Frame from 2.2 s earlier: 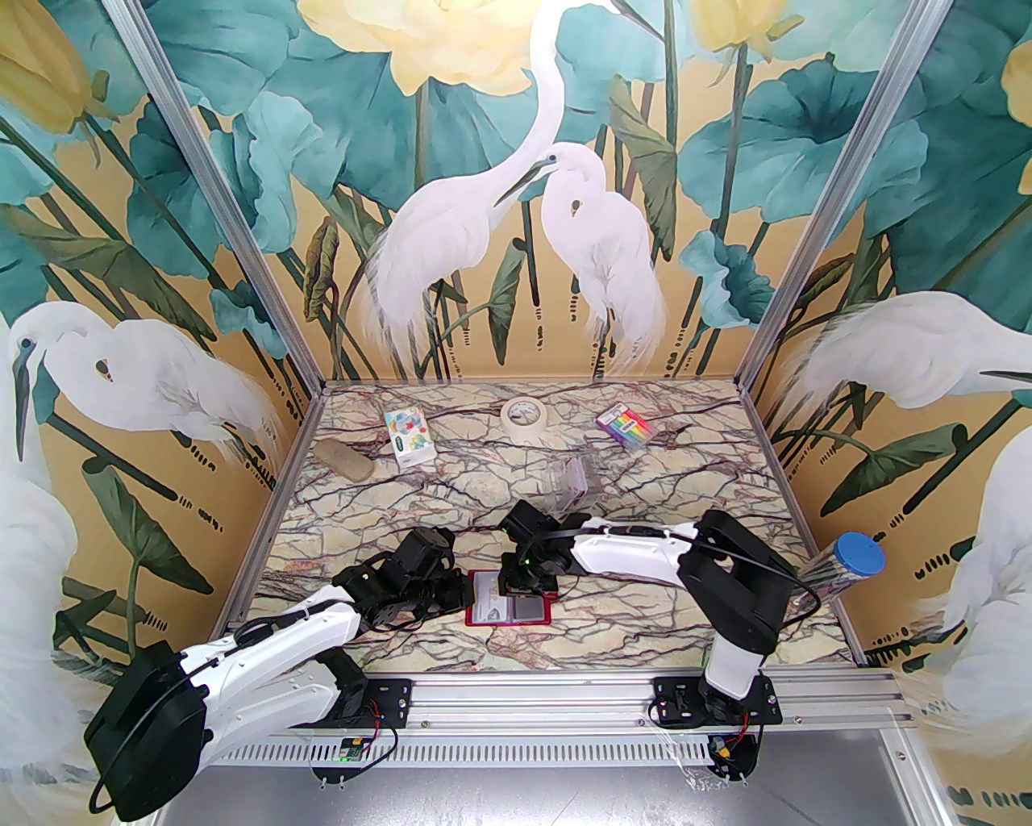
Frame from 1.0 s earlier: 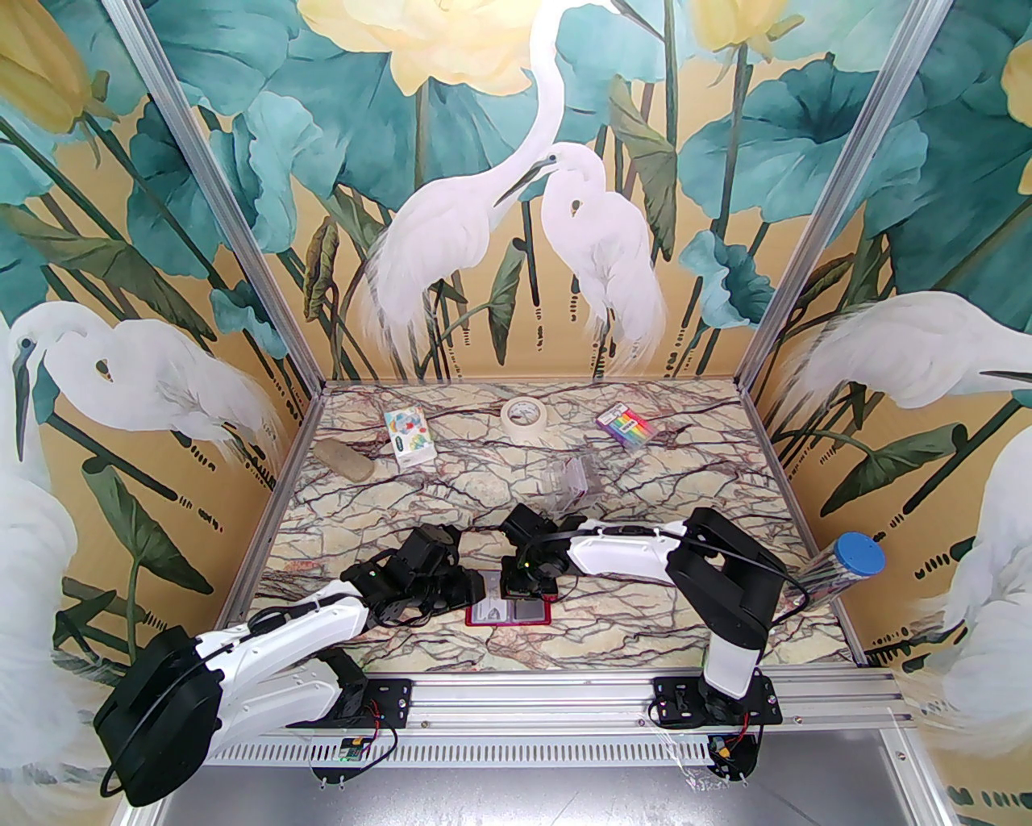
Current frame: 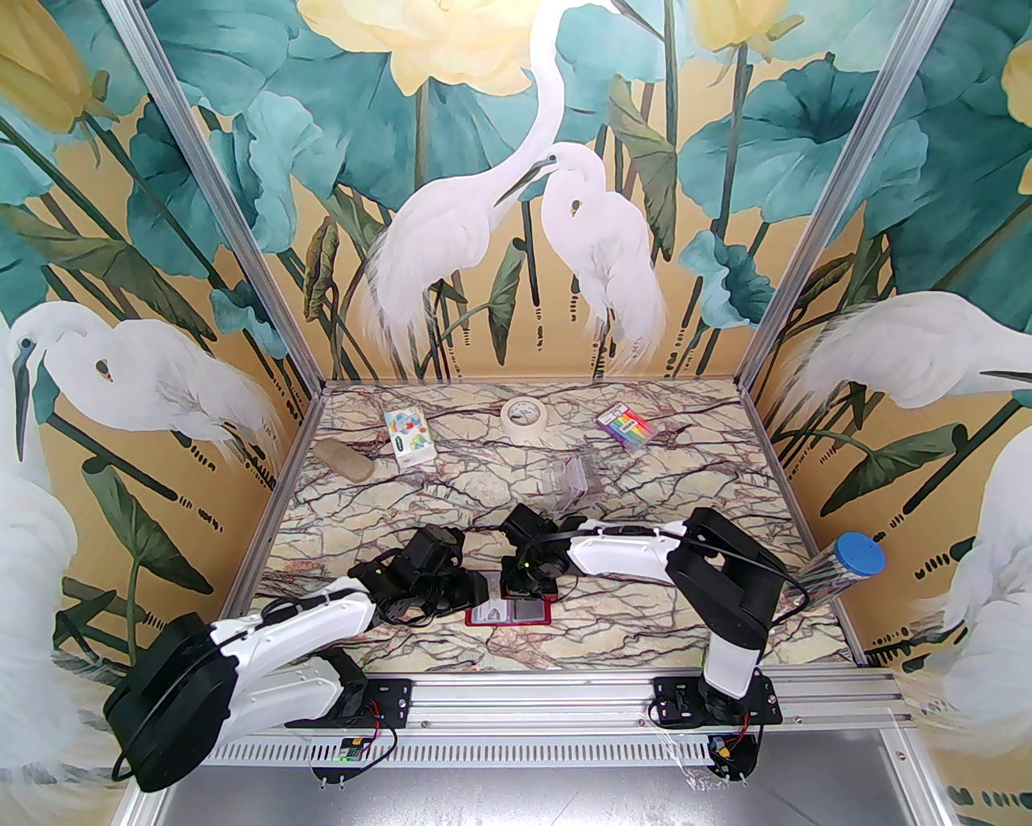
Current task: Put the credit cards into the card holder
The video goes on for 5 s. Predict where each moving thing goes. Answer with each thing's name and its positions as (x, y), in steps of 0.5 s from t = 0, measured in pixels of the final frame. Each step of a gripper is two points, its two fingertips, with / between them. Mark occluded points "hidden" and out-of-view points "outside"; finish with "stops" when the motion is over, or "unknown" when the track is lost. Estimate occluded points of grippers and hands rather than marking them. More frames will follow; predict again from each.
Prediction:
white card with dark stripe: (492, 599) (492, 599) (492, 599) (492, 599) (495, 597) (501, 596) (519, 595) stops
left gripper: (485, 595)/(485, 587) (484, 595)/(484, 587) (485, 595)/(485, 587) (485, 595)/(485, 587) (491, 591)/(491, 583) (502, 587)/(502, 579) (520, 578)/(520, 570) (508, 577)/(508, 569) (487, 578)/(487, 570) (477, 595)/(477, 587) (479, 595)/(479, 587)
right gripper: (506, 592)/(511, 594) (506, 592)/(511, 594) (506, 592)/(511, 594) (506, 592)/(511, 594) (506, 588)/(511, 590) (531, 569)/(536, 571) (543, 562)/(548, 564) (543, 552)/(548, 554) (540, 540)/(547, 542) (560, 482)/(577, 484) (560, 476)/(580, 478)

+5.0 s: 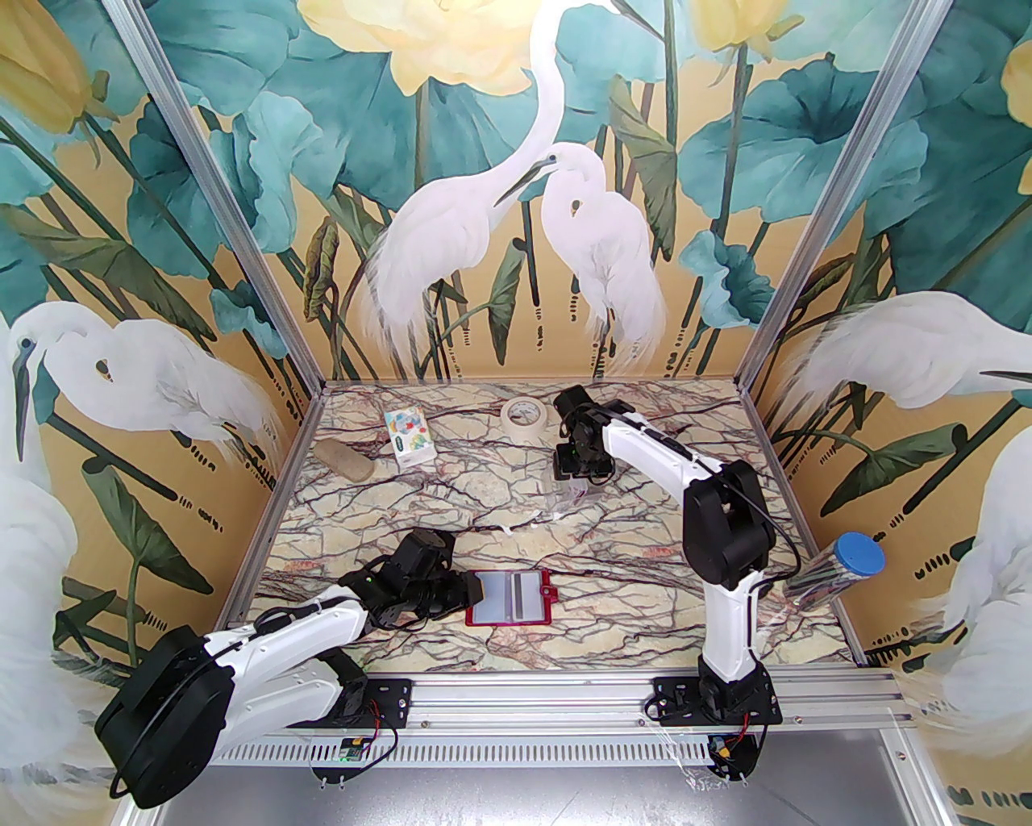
left gripper: (479, 595)/(479, 587) (482, 594)/(482, 586) (484, 594)/(484, 586) (485, 594)/(485, 586) (487, 592)/(487, 584) (487, 592)/(487, 584) (487, 592)/(487, 584) (487, 592)/(487, 584) (487, 592)/(487, 584) (492, 577)/(492, 569) (497, 561)/(496, 554)

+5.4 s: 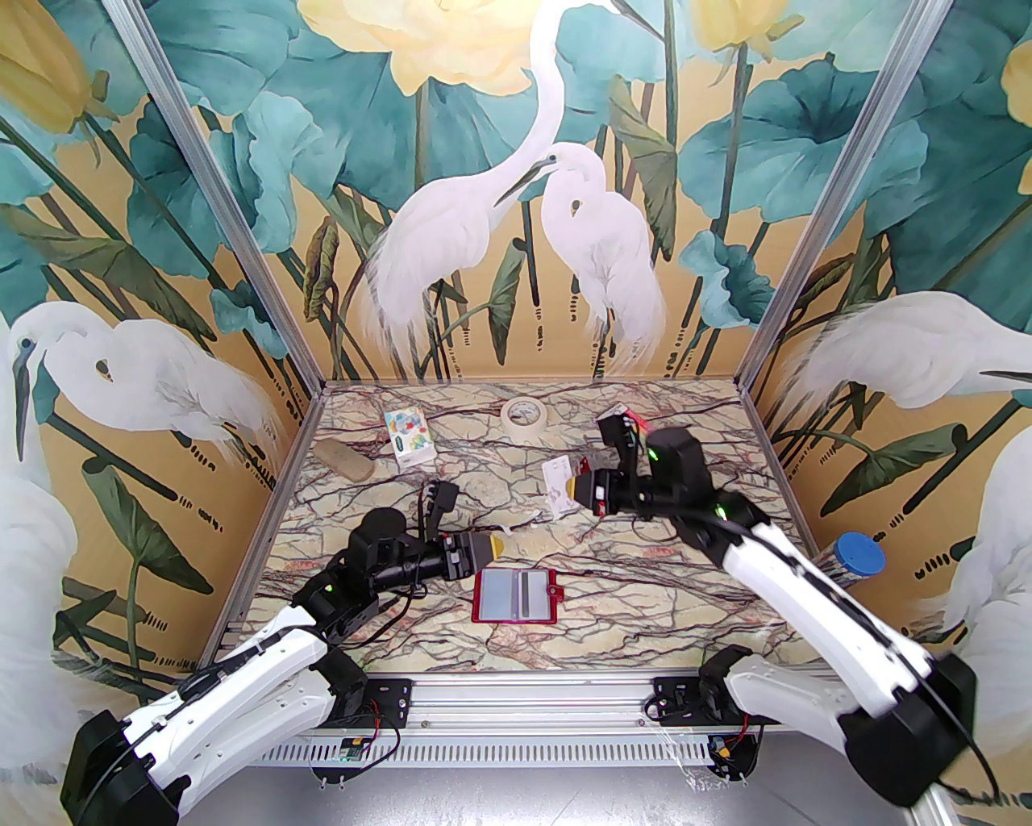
white card with pink pattern: (560, 486) (543, 493) (527, 500) (517, 511) (516, 525) (516, 539) (516, 542) (516, 542) (518, 544) (526, 555) (535, 565)
left gripper: (501, 549)/(500, 542) (505, 537)/(499, 528) (509, 525)/(499, 513) (511, 522)/(499, 509) (511, 533)/(500, 520) (510, 546)/(499, 534) (510, 549)/(498, 537) (510, 549)/(498, 537) (508, 551)/(498, 540) (503, 560)/(496, 551) (497, 570)/(494, 563)
right gripper: (566, 487)/(569, 482) (551, 496)/(556, 490) (536, 506)/(542, 499) (528, 515)/(535, 507) (530, 526)/(537, 515) (528, 539)/(536, 529) (527, 543)/(534, 534) (526, 545)/(533, 535) (527, 547)/(533, 538) (535, 553)/(540, 550) (542, 560)/(546, 562)

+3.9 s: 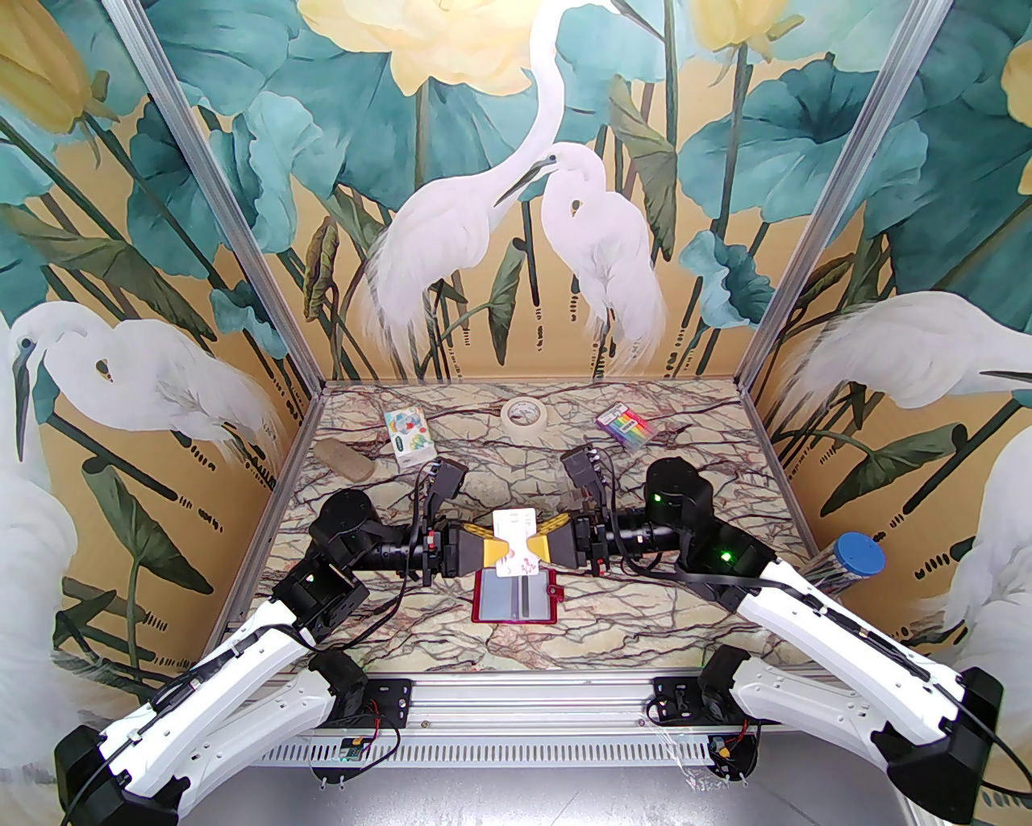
white card with pink pattern: (516, 542) (525, 553) (533, 563) (534, 573) (527, 580) (526, 583) stops
left gripper: (510, 549)/(498, 537) (504, 558)/(496, 549) (498, 568)/(495, 561) (492, 579)/(491, 573) stops
right gripper: (526, 545)/(532, 536) (533, 552)/(538, 547) (541, 559)/(544, 559) (540, 567)/(544, 570) (532, 573)/(536, 577) stops

